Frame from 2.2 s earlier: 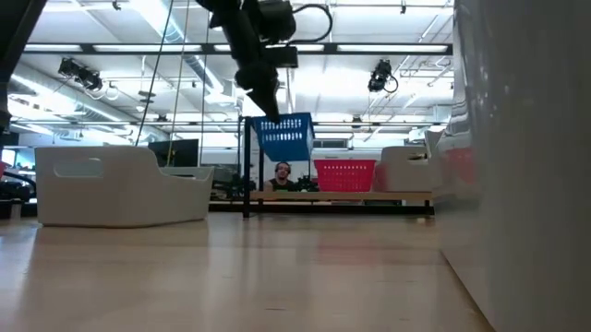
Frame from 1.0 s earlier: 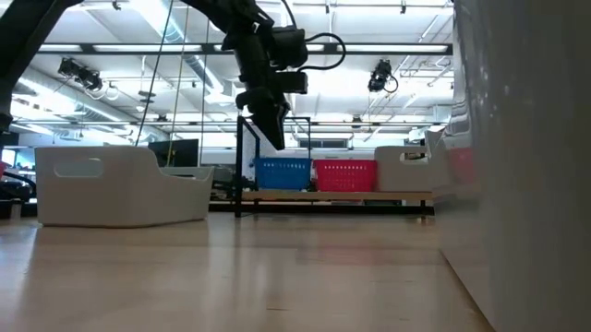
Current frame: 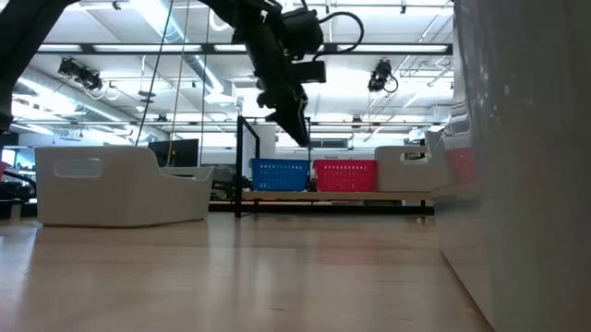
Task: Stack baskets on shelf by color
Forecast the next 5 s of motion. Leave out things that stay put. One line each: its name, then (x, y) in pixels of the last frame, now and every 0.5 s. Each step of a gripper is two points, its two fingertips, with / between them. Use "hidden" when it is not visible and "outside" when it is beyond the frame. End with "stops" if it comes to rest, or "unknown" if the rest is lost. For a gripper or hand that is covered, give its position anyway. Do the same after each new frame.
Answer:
robot's left gripper: (307, 144)/(304, 146) (298, 164)/(296, 166) (299, 164)/(298, 165) (298, 164)/(298, 165) (295, 165)/(295, 166) stops

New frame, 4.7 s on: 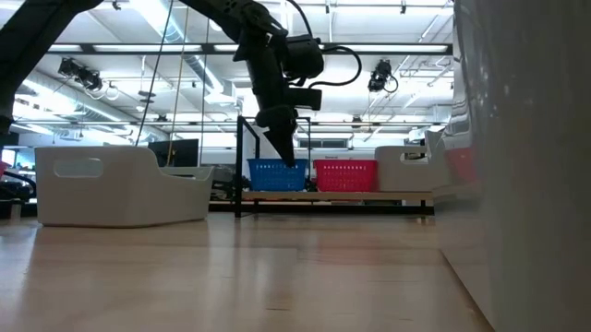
robot's left gripper: (292, 166)/(292, 167) (291, 167)/(291, 167) (299, 154)/(299, 155) (288, 113)/(286, 108) (277, 61)/(274, 49) (219, 48)/(213, 34) (142, 72)/(131, 60) (46, 107)/(13, 91) (38, 136)/outside (67, 134)/(30, 123) (72, 134)/(37, 123)
robot's right gripper: outside/(454, 5) outside/(454, 5) outside/(454, 5) outside/(453, 5) outside/(450, 6) outside/(461, 6) outside outside/(396, 13) (367, 18)/(384, 35) (445, 39)/(469, 49) (528, 134)/(557, 136)

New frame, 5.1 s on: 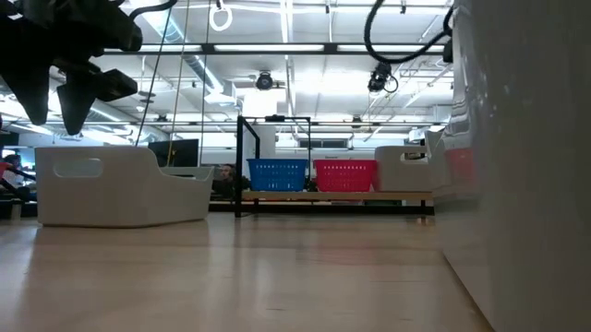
red perforated basket: hidden hidden hidden hidden hidden (346, 104) (336, 139) (338, 143) (343, 154) stops
robot's left gripper: (71, 134)/(37, 123) (68, 134)/(37, 124) (72, 133)/(44, 122) (78, 131)/(50, 120) (90, 126)/(65, 114) (94, 125)/(69, 113) (89, 127)/(66, 114) (86, 125)/(62, 112) (86, 125)/(62, 112) (87, 125)/(63, 112) (89, 126)/(67, 113)
robot's right gripper: (529, 139)/(557, 142) (500, 164)/(534, 168) (483, 204)/(514, 210) (429, 184)/(430, 184) (325, 79)/(325, 80) (331, 86)/(331, 86) (316, 120)/(316, 121) (317, 118)/(323, 124) (316, 112)/(325, 121) (339, 81)/(343, 88) (329, 117)/(332, 121)

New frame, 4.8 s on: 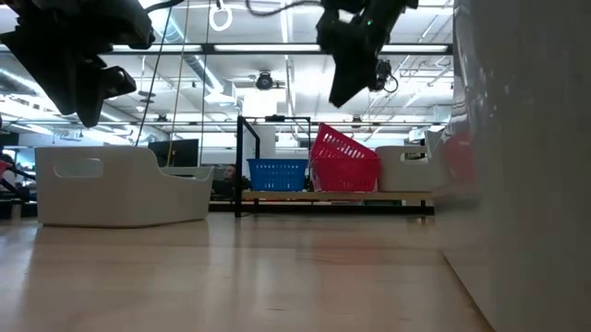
red perforated basket: (343, 154) (342, 156) (341, 155) (340, 155) (338, 152) (339, 139) (348, 147) (346, 171) stops
robot's left gripper: (89, 126)/(66, 113) (89, 126)/(67, 113) (88, 126)/(66, 113) (88, 126)/(66, 113) (88, 126)/(66, 113) (90, 126)/(69, 114) (94, 125)/(74, 113) (94, 126)/(73, 113) (81, 138)/(39, 129) (65, 171)/(18, 164) (43, 172)/(40, 171)
robot's right gripper: (331, 102)/(335, 106) (327, 129)/(331, 132) (328, 113)/(332, 116) (327, 137)/(334, 140) (334, 145)/(335, 145) (335, 124)/(335, 124) (344, 135)/(345, 135) (332, 127)/(336, 129) (325, 62)/(331, 71) (332, 53)/(339, 64) (318, 45)/(327, 57)

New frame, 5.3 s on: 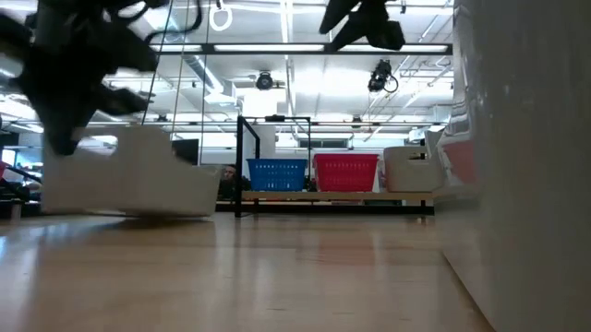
white plastic bin with handles: (129, 173) (253, 104) (335, 66) (336, 76) (332, 83) (334, 85) (381, 83) (413, 76) (410, 104) (408, 126) (410, 135)
robot's left gripper: (60, 153)/(59, 153) (240, 34)/(240, 33) (311, 46)/(311, 45) (306, 60)/(306, 59) (300, 61)/(300, 61) (304, 65)/(303, 63) (295, 23)/(295, 15) (278, 3)/outside outside outside outside
robot's right gripper: (324, 33)/(333, 48) outside/(409, 7) outside outside/(349, 20) (344, 37)/(344, 51) (352, 43)/(352, 44) (399, 53)/(399, 53) (428, 55)/(428, 56) (426, 82)/(426, 82) (426, 99)/(426, 99) (428, 104)/(428, 104)

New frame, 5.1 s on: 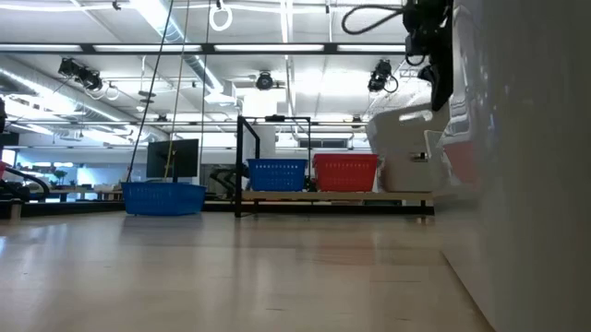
white plastic bin with handles: (411, 137) (411, 140) (412, 156) (413, 157) (413, 157) (413, 157) (409, 158) stops
robot's left gripper: outside outside outside (247, 4)/outside (248, 3)/outside (248, 3)/outside (248, 3)/outside (247, 3)/outside stops
robot's right gripper: (432, 110)/(432, 110) (431, 113)/(430, 114) (437, 126)/(434, 128) (420, 105)/(418, 111) (417, 86)/(418, 101) (423, 132)/(429, 140) (431, 142)/(443, 144) (426, 134)/(438, 140) (397, 90)/(406, 91) (404, 138)/(417, 141) (398, 142)/(412, 147)

